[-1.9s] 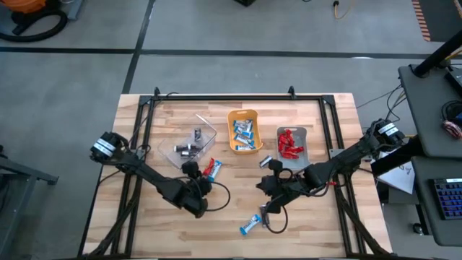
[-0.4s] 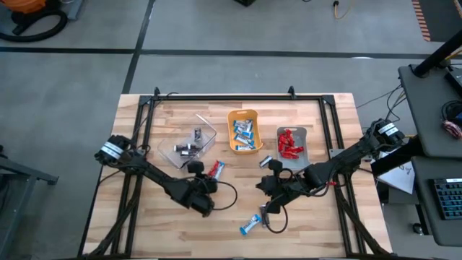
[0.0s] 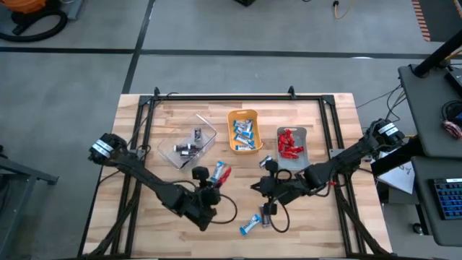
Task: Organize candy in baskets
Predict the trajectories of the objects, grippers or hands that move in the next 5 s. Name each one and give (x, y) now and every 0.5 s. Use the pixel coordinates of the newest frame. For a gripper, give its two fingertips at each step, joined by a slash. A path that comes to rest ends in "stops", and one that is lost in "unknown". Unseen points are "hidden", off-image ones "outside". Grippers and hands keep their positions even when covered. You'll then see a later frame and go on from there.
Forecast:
red wrapped candy: (224, 176) (230, 182) (233, 187) (236, 190) (240, 193) (240, 194) (244, 186) (260, 162) (275, 149) (283, 142) (283, 142)
robot's left gripper: (220, 182)/(220, 182) (230, 195)/(230, 195) (226, 193)/(226, 193) (229, 197)/(229, 197) (235, 200)/(235, 200) (234, 200)/(234, 200) (234, 196)/(234, 200) (232, 188)/(233, 193) (232, 185)/(234, 190) (223, 180)/(225, 184) (220, 180)/(221, 184)
robot's right gripper: (251, 187)/(251, 187) (248, 186)/(248, 186) (245, 188)/(245, 187) (241, 189)/(242, 175) (242, 195)/(240, 184) (241, 190)/(241, 189) (242, 188)/(242, 188) (264, 152)/(265, 152) (289, 134)/(290, 133) (300, 133)/(300, 132) (299, 133)/(301, 132)

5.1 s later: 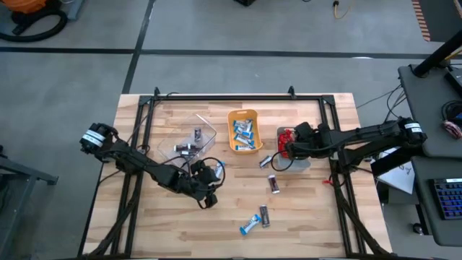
blue and white candy bar: (217, 171) (217, 171) (217, 171) (217, 171) (218, 171) (221, 169) (228, 161) (235, 152) (241, 141) (242, 142) (245, 143)
robot's left gripper: (220, 180)/(221, 184) (219, 175)/(222, 181) (217, 173)/(220, 181) (215, 170)/(219, 177) (214, 171)/(218, 176) (217, 175)/(218, 175) (228, 179)/(228, 180) (234, 154)/(234, 154) (242, 139)/(242, 140) (241, 136)/(243, 139) (242, 141)/(244, 145)
robot's right gripper: (299, 134)/(301, 133) (295, 135)/(302, 131) (293, 135)/(300, 132) (293, 136)/(299, 132) (292, 136)/(298, 132) (291, 139)/(298, 135) (285, 142)/(291, 138) (274, 148)/(278, 143) (274, 150)/(278, 145) (274, 152)/(278, 147) (274, 155)/(277, 150)

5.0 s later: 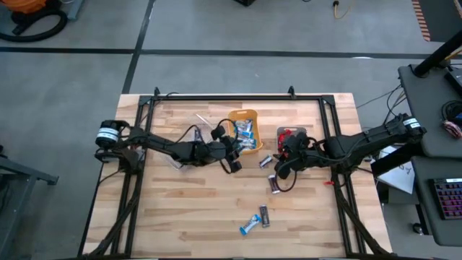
dark brown and silver chocolate bar: (274, 184) hidden (274, 184) hidden hidden hidden hidden hidden (241, 200) (238, 199) (239, 196)
robot's left gripper: (242, 141)/(244, 145) (242, 164)/(243, 169) (231, 162)/(233, 167) (231, 162)/(233, 167) (230, 162)/(232, 167) (231, 164)/(232, 170) (231, 179)/(231, 184) (233, 181)/(233, 186) (231, 191)/(230, 197) (233, 194)/(232, 199) (235, 194)/(234, 199)
robot's right gripper: (274, 155)/(277, 150) (266, 179)/(268, 174) (273, 196)/(276, 192) (273, 194)/(277, 189) (270, 190)/(278, 184) (270, 192)/(273, 188) (269, 191)/(270, 191) (264, 192)/(264, 191) (247, 200)/(247, 200) (241, 200)/(241, 200) (239, 199)/(239, 198)

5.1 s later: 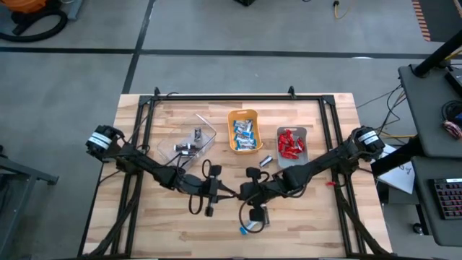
dark brown and silver chocolate bar: (239, 196) hidden hidden hidden hidden hidden hidden (190, 144) stops
robot's left gripper: (235, 193)/(234, 196) (228, 187)/(228, 187) (199, 157)/(199, 157) (186, 140)/(186, 140) (185, 140)/(187, 142) (199, 146)/(201, 149) (214, 175)/(215, 179) (225, 185)/(225, 190) (228, 188)/(229, 193) (226, 186)/(227, 191) (223, 182)/(223, 187)
robot's right gripper: (239, 199)/(239, 197) (240, 200)/(240, 192) (241, 199)/(240, 189) (241, 199)/(240, 189) (242, 199)/(242, 189) (248, 181)/(251, 173) (255, 178)/(259, 170) (258, 179)/(261, 171) (260, 177)/(263, 168) (262, 176)/(266, 168) (256, 173)/(260, 166)

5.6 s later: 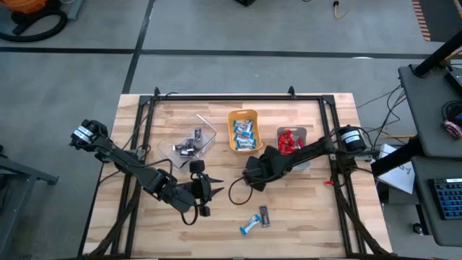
dark brown and silver chocolate bar: hidden hidden hidden hidden (234, 195) (232, 195) (230, 193) (227, 190) (204, 164) hidden hidden
robot's left gripper: (223, 182)/(224, 186) (223, 182)/(224, 186) (225, 183)/(226, 187) (227, 187)/(228, 192) (228, 190)/(229, 197) (231, 189)/(232, 200) (233, 194)/(233, 195) (232, 193)/(232, 193) (206, 165)/(206, 165) (185, 138)/(186, 139) (184, 135)/(187, 139)
robot's right gripper: (258, 170)/(261, 162) (259, 171)/(260, 167) (256, 177)/(256, 177) (245, 188)/(245, 188) (238, 197)/(237, 197) (231, 197)/(231, 196) (231, 195)/(230, 195) (229, 191)/(229, 189) (239, 173)/(240, 163) stops

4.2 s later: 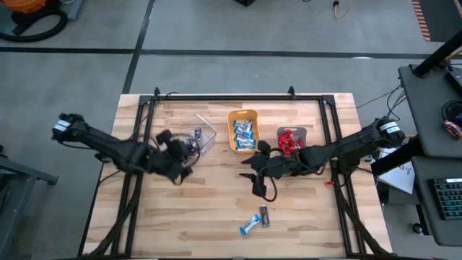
blue and white candy bar: (250, 225) (250, 225) (250, 225) (250, 225) (250, 225) (250, 225) (250, 225) (244, 213) (237, 191) (238, 132) (243, 123)
robot's left gripper: (193, 148)/(193, 149) (184, 136)/(186, 138) (190, 139)/(193, 143) (204, 158)/(206, 163) (213, 168)/(215, 173) stops
robot's right gripper: (240, 173)/(242, 163) (241, 174)/(242, 164) (243, 174)/(245, 165) (250, 190)/(251, 180) (254, 213)/(251, 204) (254, 227)/(251, 218) (254, 225)/(252, 219) (250, 222)/(249, 221) (241, 199)/(241, 198) (242, 135)/(243, 134) (247, 124)/(248, 122)

